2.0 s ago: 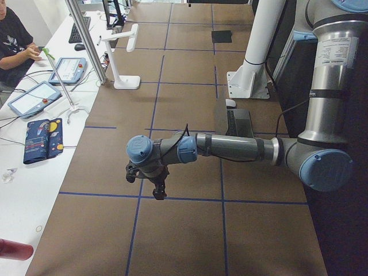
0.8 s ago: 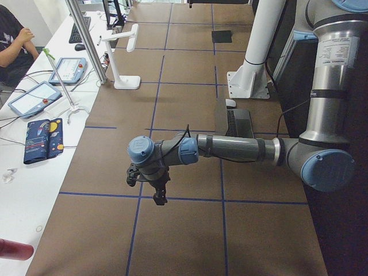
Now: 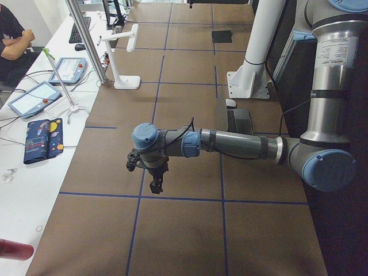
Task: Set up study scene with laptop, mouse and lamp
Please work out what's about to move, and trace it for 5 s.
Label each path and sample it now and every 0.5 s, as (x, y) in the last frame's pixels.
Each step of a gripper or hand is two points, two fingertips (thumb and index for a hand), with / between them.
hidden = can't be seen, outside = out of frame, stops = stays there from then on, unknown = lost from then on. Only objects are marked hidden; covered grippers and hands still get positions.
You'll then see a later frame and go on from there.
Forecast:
grey laptop: (233, 128) (233, 128) (233, 128) (233, 128) (233, 128) (233, 128) (233, 128) (225, 127) (213, 126) (199, 119) (183, 102)
hand on the left: (30, 32)/(34, 38) (35, 40)/(39, 44) (41, 48)/(44, 50) stops
robot's left gripper: (161, 190)/(167, 171) (171, 153)/(174, 137) (198, 118)/(192, 105) (221, 104)/(208, 96) (231, 100)/(215, 96) (233, 105)/(217, 102) (232, 107)/(217, 105) (224, 105)/(223, 105) (210, 97)/(209, 97) (183, 90)/(182, 90) (159, 71)/(158, 70)

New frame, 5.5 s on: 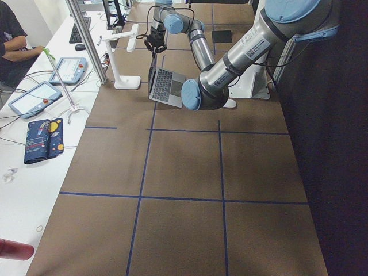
hand on the left: (41, 47)/(45, 49) (41, 47)/(45, 50) (41, 48)/(44, 50) (39, 46)/(43, 48) (35, 40)/(38, 44) (30, 33)/(33, 39) (27, 32)/(30, 38) (29, 40)/(32, 45) (30, 48)/(34, 51) (32, 52)/(36, 54) (35, 56)/(39, 57)
robot's left gripper: (154, 59)/(153, 58) (153, 63)/(152, 62) (152, 65)/(151, 64) (156, 63)/(144, 59) (161, 61)/(148, 53) (169, 61)/(156, 52) stops
robot's right gripper: (190, 8)/(187, 4) (190, 8)/(187, 4) (190, 8)/(187, 4) (190, 8)/(187, 4) (190, 8)/(188, 5) (199, 13)/(199, 10) (208, 17)/(207, 14) (209, 21)/(209, 18) (210, 28)/(210, 25) (213, 34)/(213, 30) (214, 34)/(214, 32)

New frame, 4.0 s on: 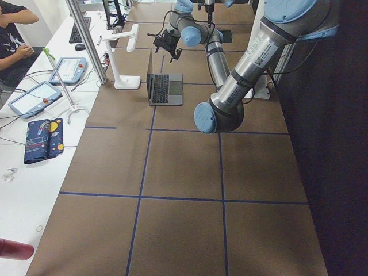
black mouse pad: (221, 36) (221, 36) (221, 36) (220, 39) (219, 41) (209, 50) (195, 62) (178, 58) (166, 56) (164, 56) (163, 57)
hand on the left: (30, 48)/(34, 51) (32, 52)/(36, 54) (35, 56)/(39, 57) stops
robot's right gripper: (210, 28)/(210, 25) (213, 34)/(213, 30) (214, 34)/(214, 32) (214, 35)/(214, 34) (211, 37)/(211, 37) (204, 47)/(204, 47) (186, 57)/(186, 57) (167, 53)/(167, 53) (159, 51)/(159, 51) (153, 55)/(153, 54) (150, 56)/(153, 50)

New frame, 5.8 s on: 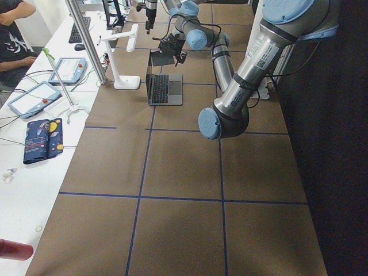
white computer mouse: hidden hidden (227, 103) (227, 103) (227, 103) (227, 103) (227, 103) (223, 98) (217, 88) (211, 79) (198, 68)
robot's left gripper: (176, 66)/(163, 57) (201, 81)/(191, 71) (225, 96)/(221, 86) (229, 101)/(230, 91) (227, 104)/(228, 94) (227, 106)/(228, 96) (226, 108)/(227, 99) (226, 108)/(227, 100) (225, 102)/(226, 95) (215, 87)/(216, 80) (197, 73)/(199, 66)
robot's right gripper: (149, 35)/(152, 30) (151, 22)/(155, 19) (155, 19)/(159, 16) stops

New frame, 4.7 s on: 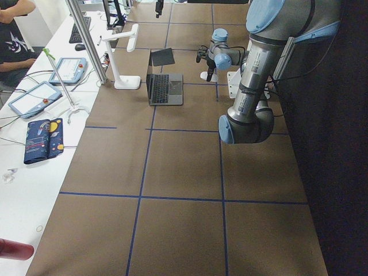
white computer mouse: (209, 76) (192, 64) (175, 52) (169, 49) (164, 48) (164, 54) hidden hidden hidden hidden hidden
hand on the left: (33, 59)/(37, 60) (33, 59)/(36, 60) (32, 59)/(36, 60) (31, 55)/(35, 57) (31, 54)/(35, 56) (33, 60)/(36, 60) (29, 54)/(33, 54) (23, 42)/(28, 43) (18, 29)/(23, 31) (16, 28)/(21, 31) (16, 32)/(22, 37)
hand on the right: outside outside outside outside (5, 20)/(7, 25) outside outside outside (30, 37)/(38, 43) stops
robot's left gripper: (208, 82)/(210, 75) (191, 67)/(192, 61) (174, 57)/(175, 50) (166, 51)/(167, 45) (164, 51)/(165, 44) (163, 50)/(165, 40) (161, 48)/(162, 38) (166, 57)/(167, 47) (169, 75)/(172, 63) (166, 103)/(173, 89) (156, 149)/(168, 135)
robot's right gripper: (158, 19)/(160, 16) (158, 18)/(160, 15) (158, 18)/(160, 15) (158, 18)/(161, 15) (161, 17)/(163, 14) (162, 16)/(165, 14) (162, 15)/(165, 12) (162, 12)/(164, 9) (162, 11)/(165, 8) (166, 5)/(169, 3) (179, 5)/(179, 2)

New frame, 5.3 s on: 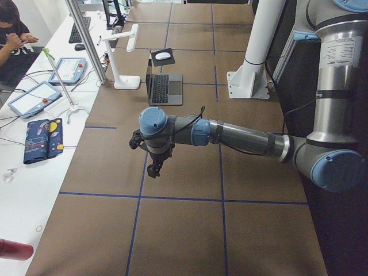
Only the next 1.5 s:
hand on the left: (17, 35)/(22, 40) (17, 34)/(24, 39) (24, 43)/(30, 46) (32, 53)/(36, 53)
robot's left gripper: (158, 175)/(169, 157) (169, 204)/(176, 183) (171, 208)/(177, 187) (168, 201)/(174, 180)
robot's right gripper: (185, 4)/(185, 0) outside outside outside

